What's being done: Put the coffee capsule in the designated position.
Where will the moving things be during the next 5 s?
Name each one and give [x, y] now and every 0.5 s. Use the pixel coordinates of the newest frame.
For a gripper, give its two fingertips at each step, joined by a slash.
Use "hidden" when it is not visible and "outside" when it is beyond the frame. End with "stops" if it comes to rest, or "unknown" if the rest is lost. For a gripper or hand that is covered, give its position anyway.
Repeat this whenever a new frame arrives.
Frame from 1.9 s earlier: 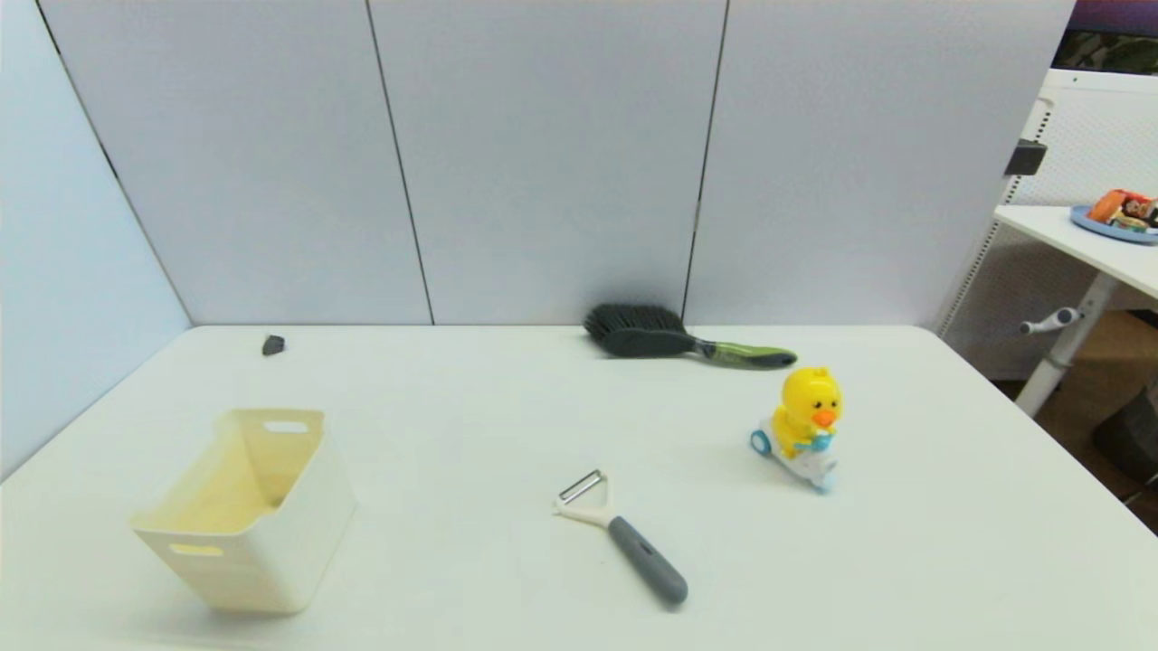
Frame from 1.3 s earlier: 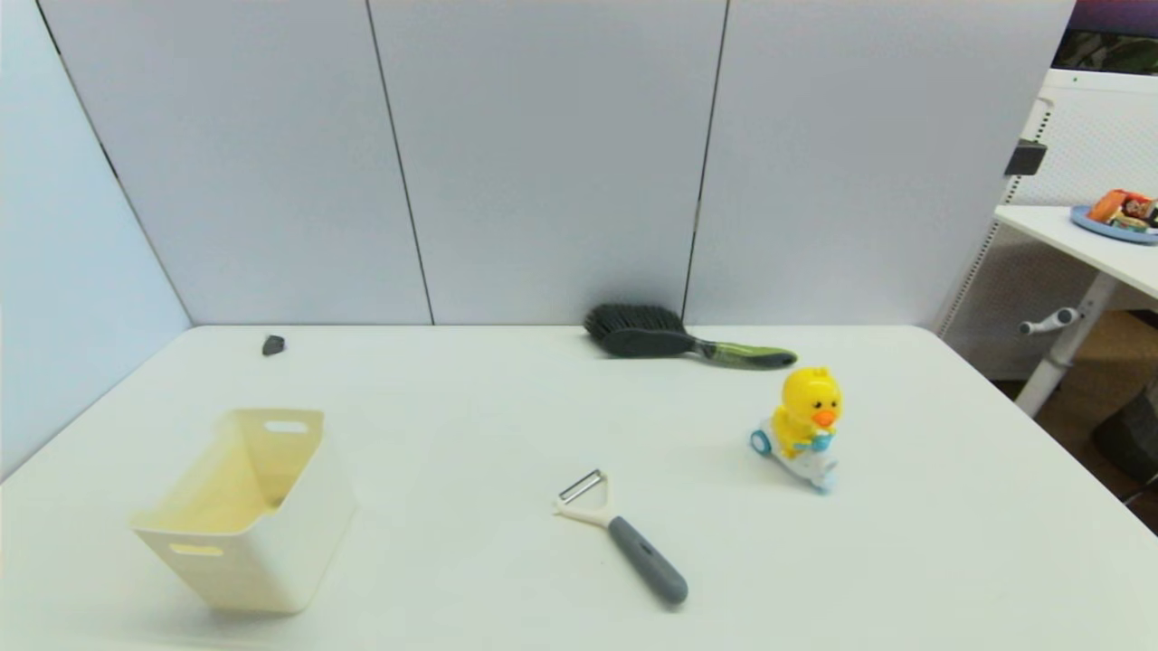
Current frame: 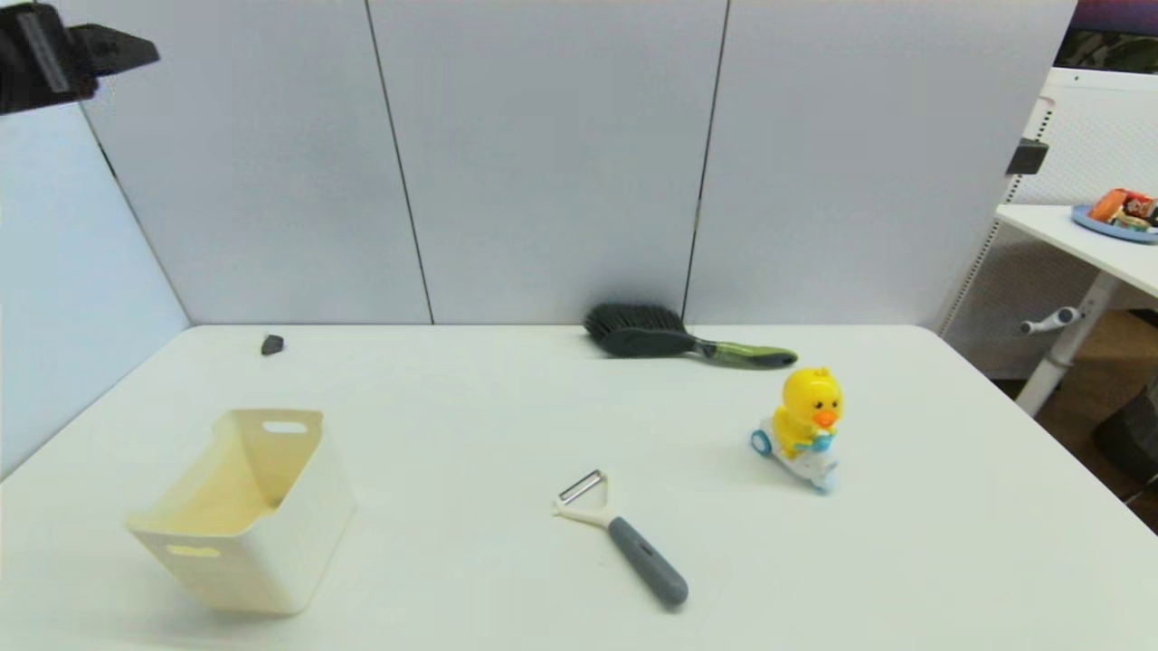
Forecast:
robot's left gripper: [18, 68]/[147, 49] [160, 214]/[254, 211] [199, 280]/[279, 276] [225, 318]/[300, 314] [212, 317]/[286, 312] [231, 337]/[301, 333] [255, 344]/[320, 341] [256, 351]/[321, 347] [254, 354]/[319, 350] [276, 351]/[311, 348] [280, 351]/[295, 350]

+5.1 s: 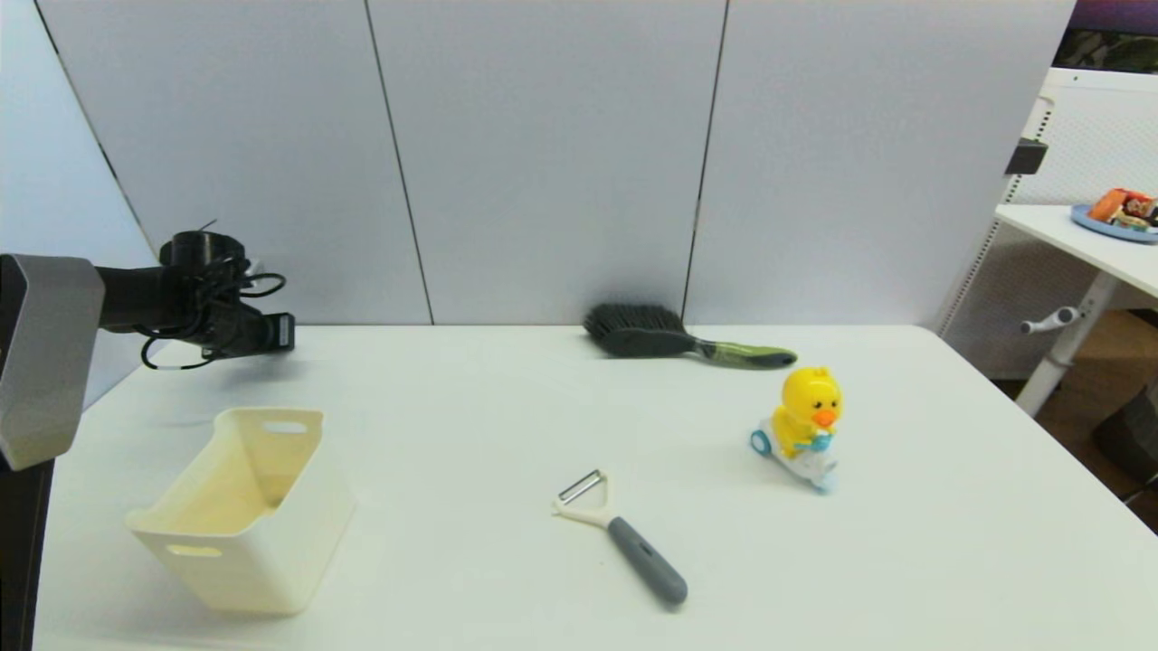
dark coffee capsule: hidden hidden [337, 237] [426, 298] [415, 405] [393, 461] hidden hidden hidden hidden [387, 526]
robot's left gripper: [278, 351]/[293, 349] [258, 303]/[274, 302] [298, 238]/[316, 237] [436, 284]/[458, 281] [430, 412]/[456, 411] [387, 457]/[413, 460] [425, 506]/[448, 510] [386, 510]/[409, 514] [368, 516]/[395, 521] [340, 509]/[416, 523] [465, 326]/[568, 333]

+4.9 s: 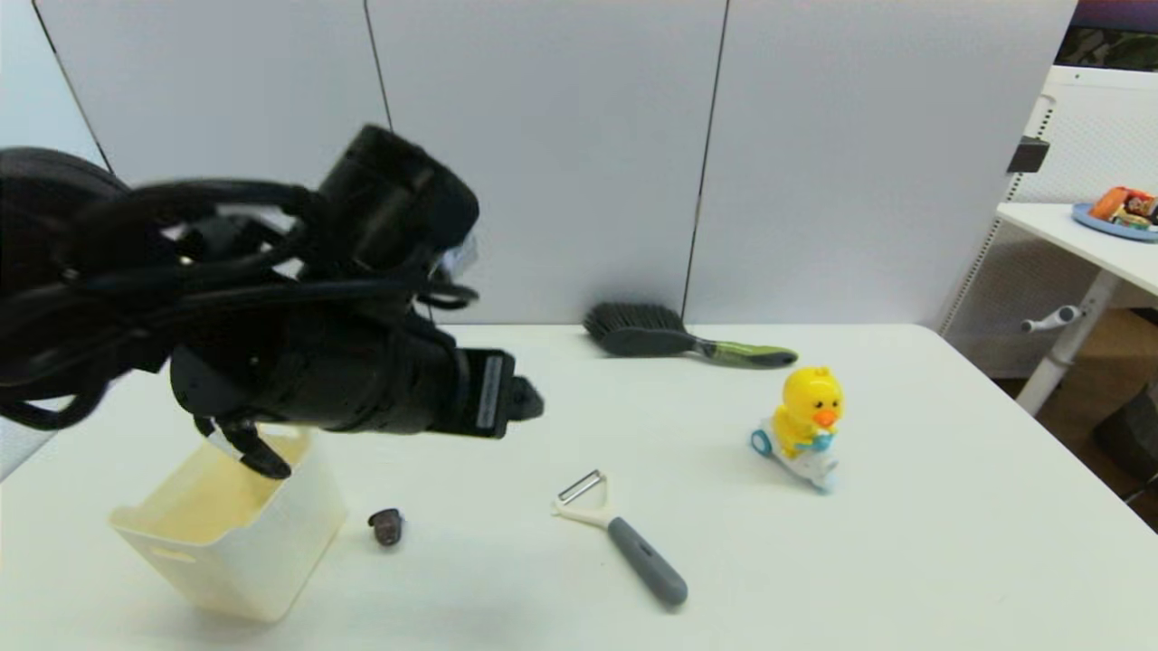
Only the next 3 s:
robot's left gripper: [438, 395]/[532, 407] [275, 128]/[393, 146] outside/[138, 346] outside/[95, 641] outside stops

